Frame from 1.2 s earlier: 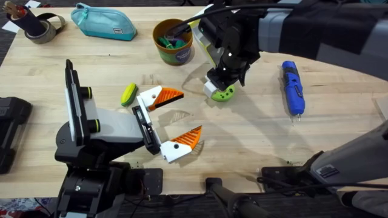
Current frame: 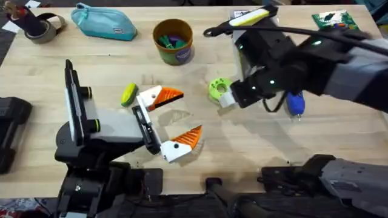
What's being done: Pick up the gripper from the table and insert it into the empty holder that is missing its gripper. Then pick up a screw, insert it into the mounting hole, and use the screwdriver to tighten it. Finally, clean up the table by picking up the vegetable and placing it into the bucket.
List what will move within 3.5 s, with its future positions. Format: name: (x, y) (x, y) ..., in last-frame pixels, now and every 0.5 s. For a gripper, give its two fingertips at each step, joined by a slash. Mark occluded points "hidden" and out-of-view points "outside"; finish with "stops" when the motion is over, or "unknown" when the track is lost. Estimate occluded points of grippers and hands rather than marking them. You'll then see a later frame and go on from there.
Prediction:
right gripper: (223, 103)/(229, 93) (223, 102)/(229, 93) (224, 101)/(229, 92) (220, 98)/(226, 90) (219, 96)/(225, 88) (221, 95)/(226, 87) stops

